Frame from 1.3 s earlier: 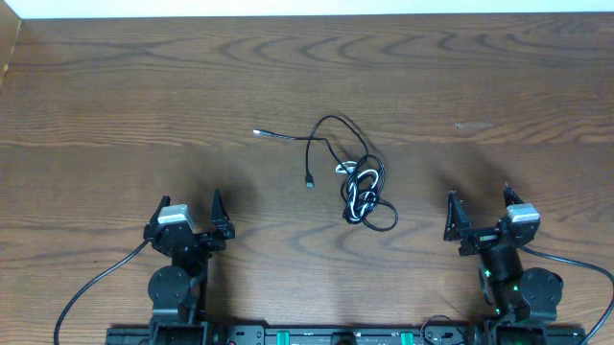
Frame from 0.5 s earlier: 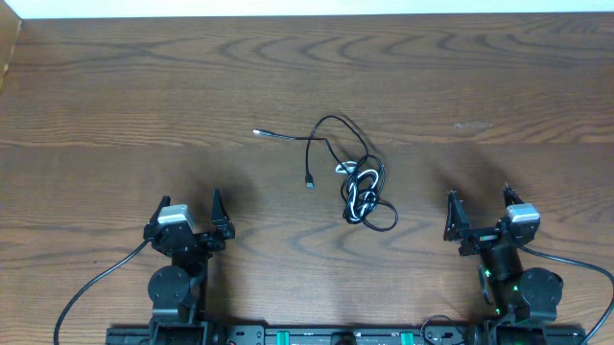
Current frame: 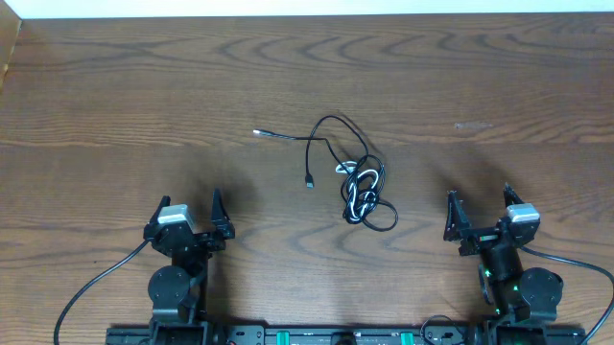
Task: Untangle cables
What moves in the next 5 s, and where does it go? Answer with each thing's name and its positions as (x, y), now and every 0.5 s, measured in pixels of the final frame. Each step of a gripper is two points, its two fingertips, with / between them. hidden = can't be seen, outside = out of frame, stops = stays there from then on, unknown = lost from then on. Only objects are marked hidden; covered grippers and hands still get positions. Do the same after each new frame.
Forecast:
robot's left gripper: (169, 197)/(216, 191) (169, 197)/(216, 191) (169, 197)/(216, 191) (169, 197)/(216, 191) (175, 200)/(220, 195) (188, 196)/(232, 194) (195, 197)/(237, 194) (196, 199)/(239, 196) (213, 188)/(254, 188) (232, 171)/(274, 175) (235, 165)/(276, 168)

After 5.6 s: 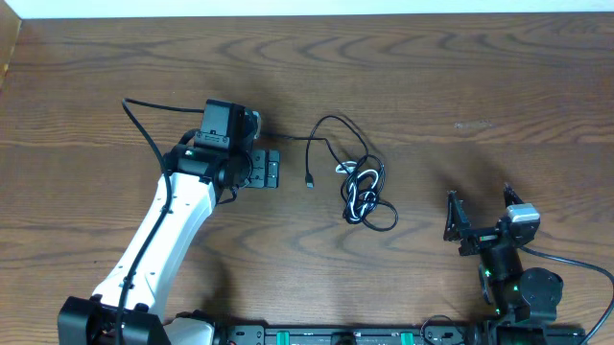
black cable: (348, 171) (348, 171) (348, 171) (348, 171) (351, 172) (362, 178) (366, 179) (370, 179) (368, 178) (354, 169) (340, 161)
white cable: (360, 187) (360, 187) (360, 187) (360, 187) (361, 188) (369, 191) (374, 191) (377, 191) (376, 189) (359, 173) (342, 157)
robot's left gripper: (235, 164)/(276, 168) (244, 163)/(285, 169) (273, 162)/(313, 176) (305, 173)/(340, 197) (318, 171)/(351, 194) (335, 175)/(355, 189) (349, 176)/(368, 189) (369, 185)/(371, 186) (370, 182)/(371, 183) (357, 165)/(358, 166) (332, 145)/(334, 146)

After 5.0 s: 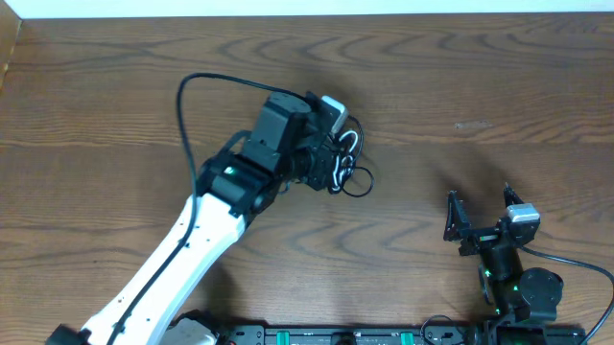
black cable: (340, 161) (324, 159) (311, 158) (307, 160) (302, 161) (304, 162) (305, 163) (307, 164) (309, 165) (316, 169) (332, 174)
white cable: (342, 157) (325, 153) (311, 151) (306, 153) (301, 155) (304, 155) (307, 155) (309, 156) (311, 157) (319, 165) (335, 171)
robot's left gripper: (332, 145)/(334, 146) (316, 139)/(318, 140) (300, 137)/(302, 137) (299, 141)/(300, 142) (299, 141)/(301, 141) (299, 140)/(301, 141) (304, 143)/(305, 143) (305, 143)/(306, 144) (305, 143)/(307, 144) (314, 151)/(315, 151) (327, 161)/(328, 161)

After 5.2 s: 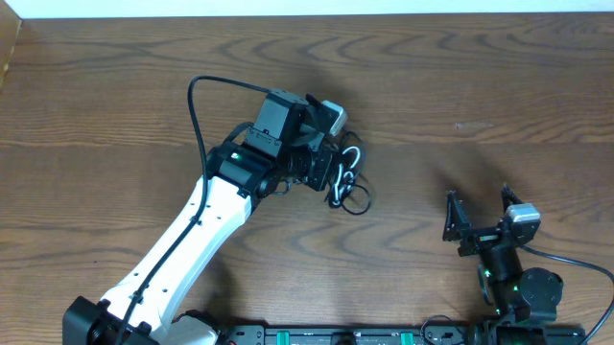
black cable: (340, 175) (365, 177) (376, 173) (388, 174) (388, 170) (388, 166) (390, 162) (389, 168) (374, 170) (350, 168) (326, 170)
white cable: (343, 172) (367, 175) (378, 170) (390, 172) (389, 169) (389, 167) (390, 164) (392, 166) (372, 165) (340, 166) (308, 174)
robot's left gripper: (338, 157)/(340, 158) (362, 159)/(363, 160) (370, 154)/(371, 155) (389, 152)/(391, 153) (390, 151)/(391, 152) (398, 156)/(399, 157) (402, 159)/(403, 160) (393, 154)/(395, 155) (346, 144)/(347, 145) (311, 147)/(313, 147) (309, 146)/(311, 147)
robot's right gripper: (449, 196)/(499, 190) (443, 193)/(488, 183) (409, 182)/(435, 163) (397, 181)/(411, 165) (385, 184)/(395, 168) (384, 177)/(390, 169) (383, 175)/(387, 170) (384, 172)/(384, 172) (400, 172)/(400, 172) (426, 168)/(426, 168) (457, 178)/(457, 178)

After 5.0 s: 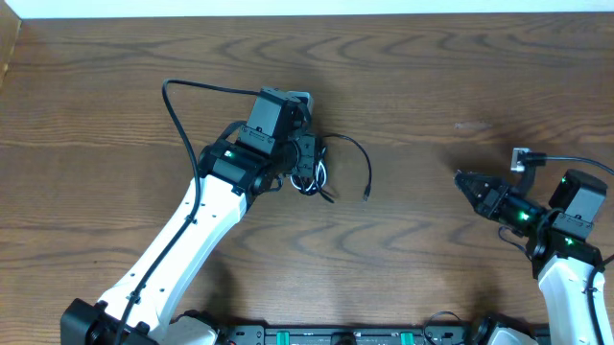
black cable: (326, 170) (339, 177) (349, 171) (339, 166) (333, 163) (332, 163) (330, 163) (328, 166) (343, 172) (363, 178) (372, 185)
white cable: (308, 174) (314, 173) (328, 170) (329, 162) (330, 158) (330, 158) (330, 157) (328, 155) (343, 159) (363, 164) (369, 173)
robot's left gripper: (309, 146)/(311, 147) (359, 136)/(360, 137) (365, 124)/(367, 124) (267, 134)/(304, 135) (262, 138)/(301, 139) (262, 138)/(301, 139) (262, 138)/(301, 139) (262, 138)/(301, 139) (261, 141)/(300, 143) (313, 152)/(341, 175) (330, 132)/(359, 169)
robot's right gripper: (457, 178)/(457, 178) (411, 191)/(428, 176) (397, 191)/(420, 175) (397, 190)/(421, 175) (377, 197)/(402, 176) (340, 185)/(368, 164) (332, 175)/(354, 160) (343, 162)/(343, 162) (355, 148)/(355, 148) (390, 160)/(390, 160) (388, 174)/(388, 174)

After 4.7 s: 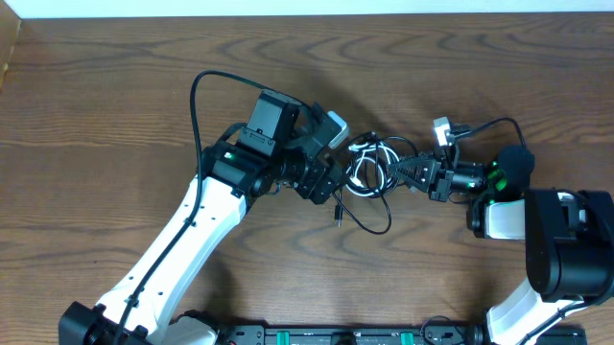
black cable: (371, 180) (372, 188) (369, 192) (370, 170) (391, 151) (412, 132) (422, 114) (414, 105) (407, 110) (404, 116) (395, 119)
white cable: (370, 167) (367, 177) (365, 180) (366, 157) (382, 144) (399, 130) (402, 116) (385, 108) (376, 111) (372, 112) (364, 117)
robot's left gripper: (320, 151)/(347, 179) (344, 137)/(369, 179) (340, 136)/(366, 179) (321, 138)/(351, 161) (274, 139)/(323, 149) (300, 147)/(344, 167) (360, 159)/(385, 200) (361, 121)/(392, 165) (366, 134)/(376, 148) (370, 149)/(372, 152) (356, 142)/(358, 145)
robot's right gripper: (391, 168)/(391, 168) (385, 175)/(385, 175) (384, 178)/(384, 178) (385, 156)/(385, 156) (396, 124)/(396, 124) (415, 123)/(415, 123) (413, 113)/(413, 113) (397, 112)/(397, 112) (388, 117)/(388, 117) (388, 122)/(388, 122) (417, 133)/(417, 133)

